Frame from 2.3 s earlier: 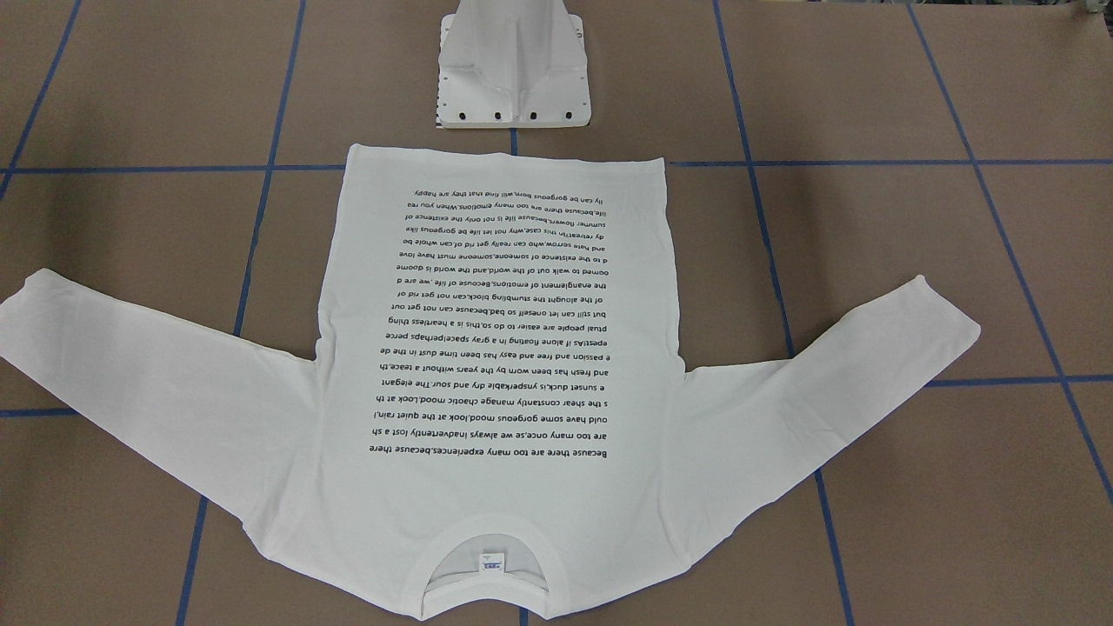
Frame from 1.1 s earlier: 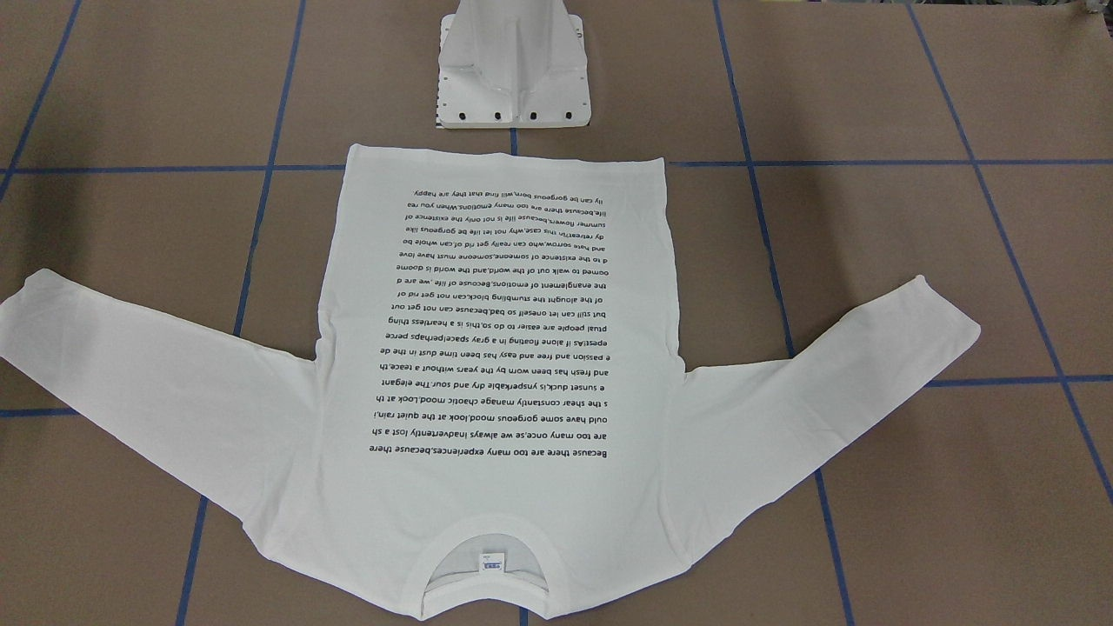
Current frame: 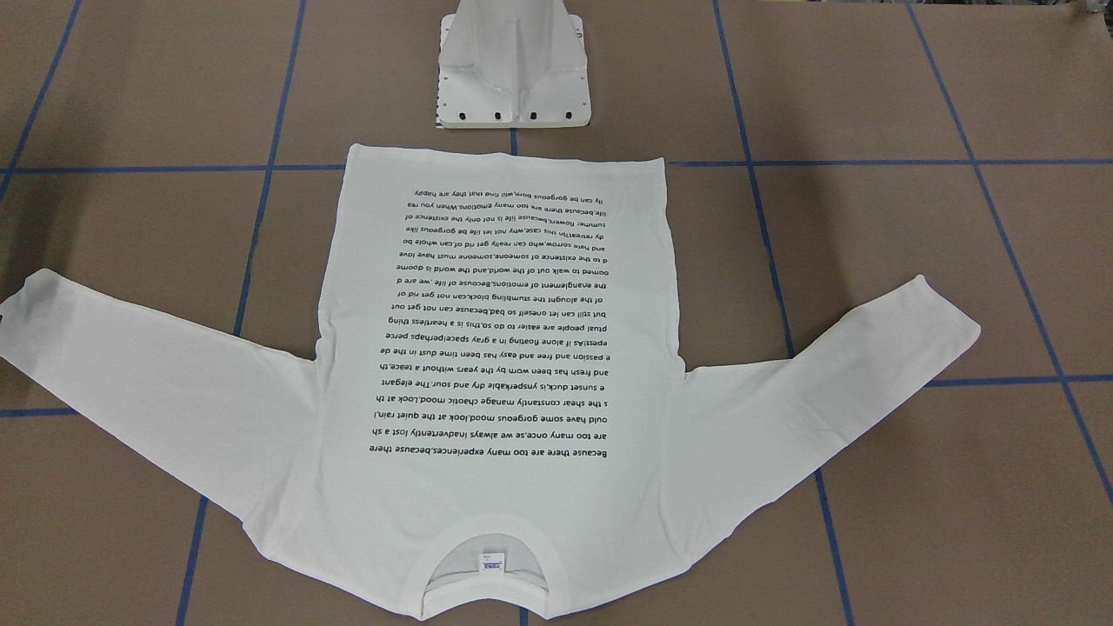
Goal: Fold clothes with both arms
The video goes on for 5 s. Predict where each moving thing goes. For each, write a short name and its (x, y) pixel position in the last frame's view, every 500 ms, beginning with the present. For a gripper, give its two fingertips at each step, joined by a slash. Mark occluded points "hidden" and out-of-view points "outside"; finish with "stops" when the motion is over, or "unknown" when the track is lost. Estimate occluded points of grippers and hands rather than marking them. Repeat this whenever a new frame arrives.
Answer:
white printed long-sleeve shirt: (489, 393) (489, 393) (489, 393) (489, 393) (490, 393) (497, 394) (512, 396) (519, 396) stops
robot's right gripper: (1, 323)/outside (3, 327)/outside (8, 331)/outside outside (11, 332)/(10, 332) (96, 334)/(95, 334) (319, 374)/(318, 373) (563, 391)/(561, 390) (650, 355)/(649, 355) (664, 359)/(663, 359) (665, 368)/(664, 368)

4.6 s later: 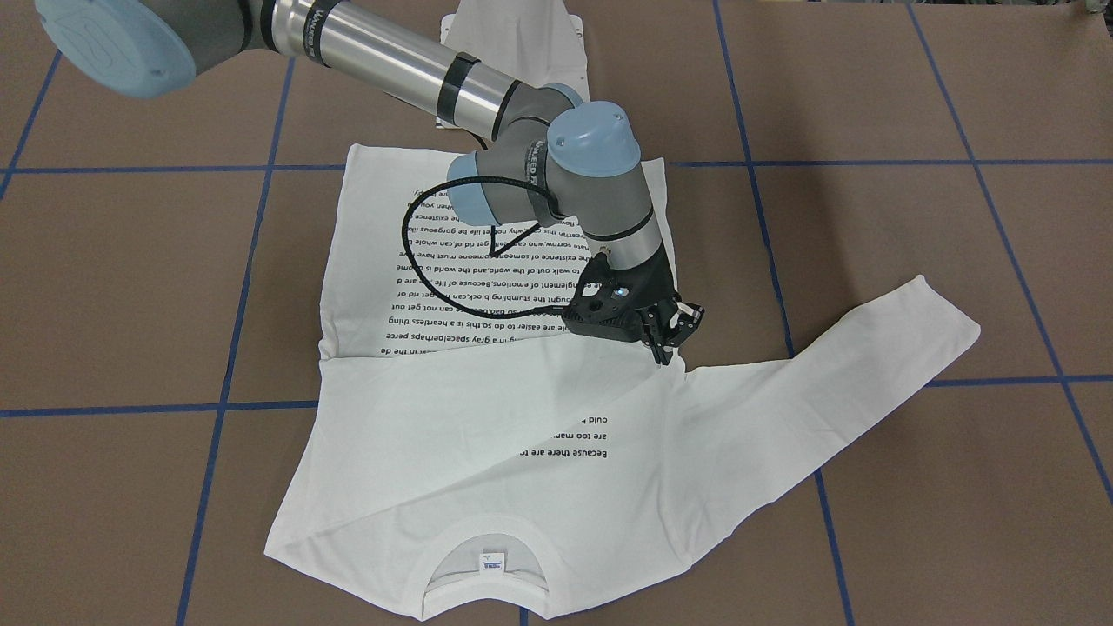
robot's left gripper: outside outside outside outside/(1099, 231) (1104, 302)/(1051, 292) (1063, 337)/(1012, 333) (1018, 336)/(977, 333) (998, 331)/(964, 330) (992, 329)/(962, 329) (980, 330)/(968, 330) (971, 331)/(971, 331)
robot's right gripper: (666, 361)/(665, 361) (665, 371)/(663, 371) (677, 377)/(674, 376) (715, 377)/(668, 367) (675, 367)/(615, 351) (521, 382)/(473, 361) (383, 398)/(344, 372) (370, 390)/(332, 364) stops

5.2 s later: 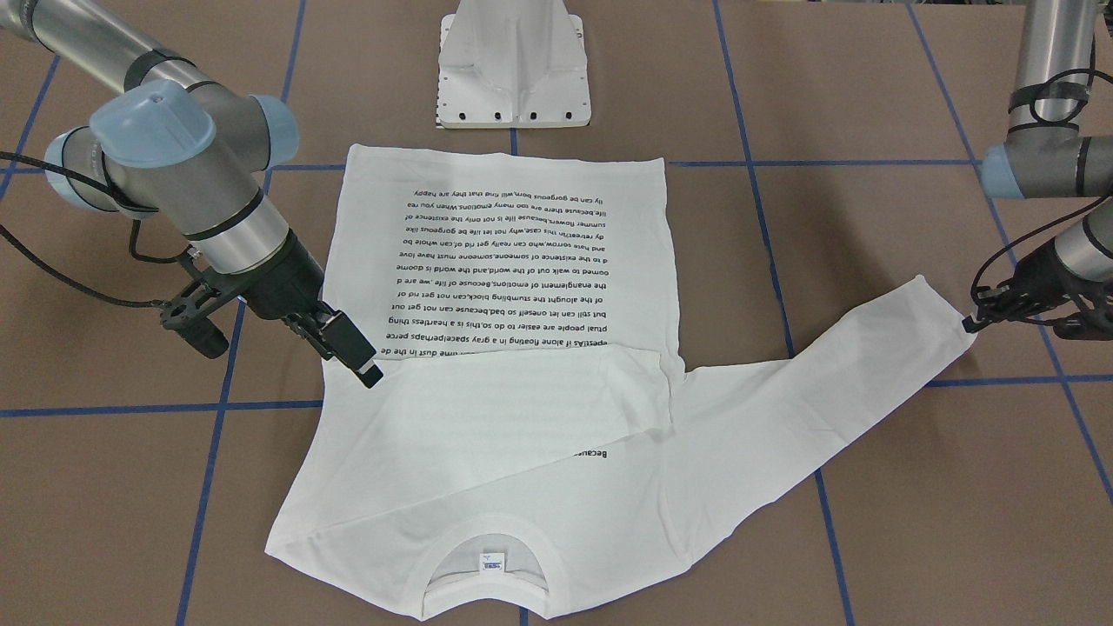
white printed long-sleeve shirt: (527, 395) (522, 395) (518, 395) (512, 395) (505, 395) (499, 394) stops
robot's left gripper: (966, 329)/(965, 329) (918, 317)/(918, 317) (812, 341)/(812, 341) (624, 342)/(623, 342) (464, 359)/(463, 359) (372, 381)/(372, 381) (354, 373)/(354, 373) (338, 370)/(337, 370) (322, 364)/(321, 364) (313, 354)/(293, 353) (327, 344)/(289, 341)
robot's right gripper: (374, 382)/(335, 357) (346, 377)/(309, 351) (315, 379)/(278, 353) (288, 372)/(251, 345) (254, 343)/(217, 321) (240, 320)/(204, 300) (235, 312)/(199, 293) (234, 311)/(198, 292) (232, 310)/(197, 291) (236, 308)/(200, 289) (270, 303)/(232, 288)

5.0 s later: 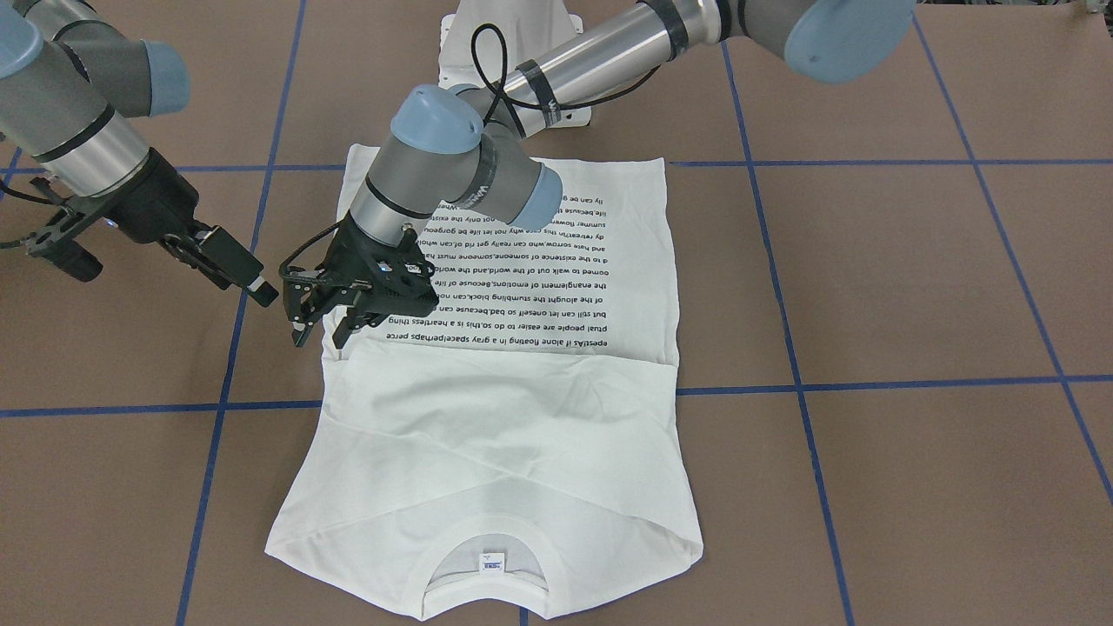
robot's left gripper: (330, 345)/(292, 342) (369, 355)/(335, 353) (415, 338)/(382, 336) (466, 308)/(432, 304) (470, 300)/(436, 294) (474, 302)/(440, 297) (480, 307)/(447, 302) (486, 309)/(453, 304) (487, 309)/(454, 304) (492, 308)/(459, 304) (532, 275)/(501, 271)
robot's right gripper: (271, 301)/(232, 286) (276, 259)/(240, 245) (305, 219)/(268, 204) (348, 186)/(308, 169) (378, 160)/(340, 140) (375, 152)/(339, 133) (378, 151)/(350, 136) (369, 152)/(354, 144) (365, 153)/(351, 145) (360, 149)/(359, 148) (360, 138)/(360, 138)

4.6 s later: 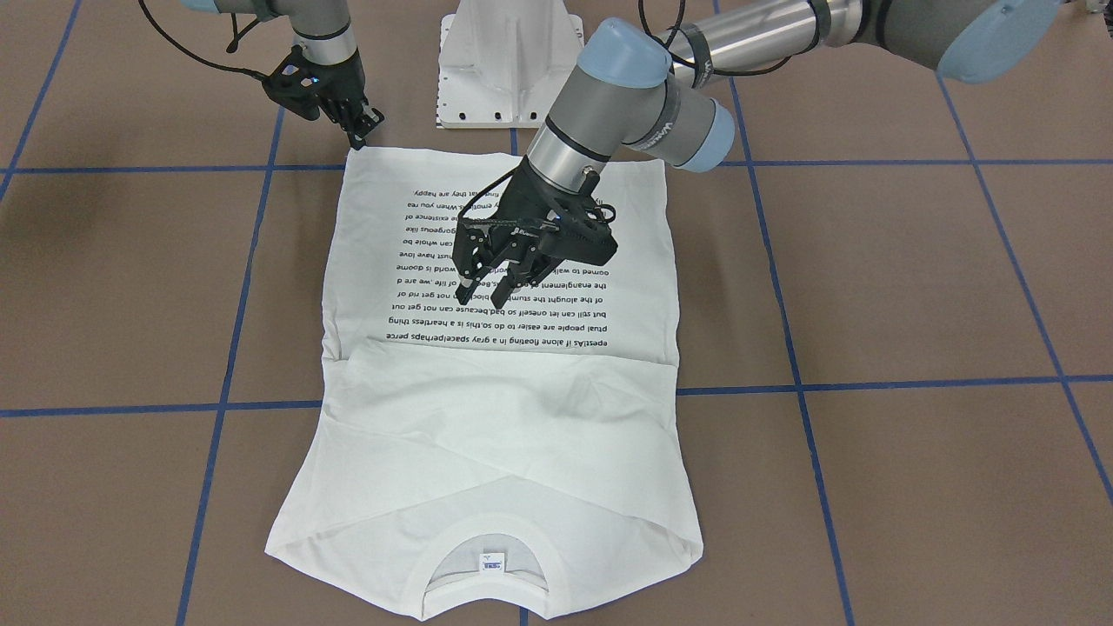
white printed long-sleeve shirt: (494, 391) (491, 386) (489, 381) (486, 379) (484, 377) (482, 376) (482, 376) (482, 376) (482, 376) (482, 374) (487, 361)
robot's left gripper: (493, 306)/(461, 302) (545, 257)/(514, 254) (606, 188)/(578, 189) (632, 164)/(607, 171) (642, 144)/(618, 154) (643, 139)/(620, 149) (641, 137)/(619, 147) (641, 141)/(620, 150) (637, 145)/(622, 152) (626, 144)/(626, 144) (627, 112)/(627, 112)
robot's right gripper: (360, 148)/(360, 148) (359, 136)/(359, 136) (338, 131)/(338, 131) (324, 132)/(324, 132) stops

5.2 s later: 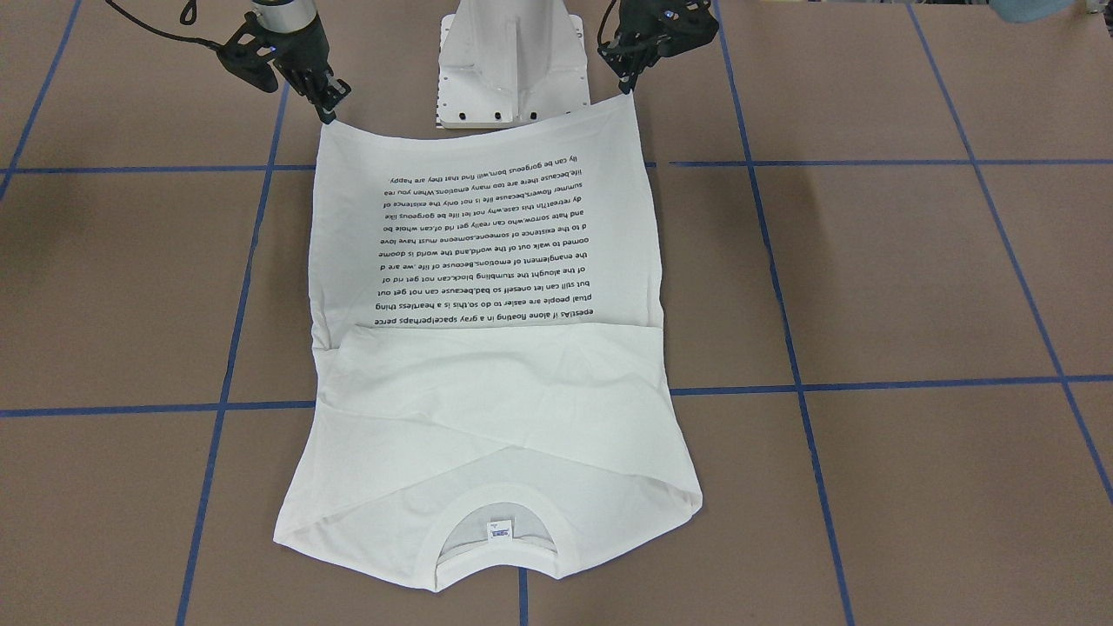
white printed long-sleeve shirt: (489, 356) (493, 345) (496, 344) (497, 369) (498, 394) (499, 412) stops
robot's left gripper: (624, 94)/(624, 94) (615, 65)/(614, 65) (623, 102)/(623, 102) (656, 226)/(656, 226) (693, 352)/(692, 352) (710, 433)/(710, 433) (714, 463)/(714, 463) (709, 467)/(708, 467) (715, 468)/(698, 471) stops
robot's right gripper: (330, 122)/(330, 122) (337, 107)/(337, 107) (343, 140)/(343, 140) (319, 262)/(319, 262) (282, 394)/(282, 394) (273, 479)/(273, 479) (289, 500)/(289, 500) (296, 498)/(296, 498) (317, 506)/(287, 481) (322, 407)/(291, 380) (328, 336)/(302, 309)

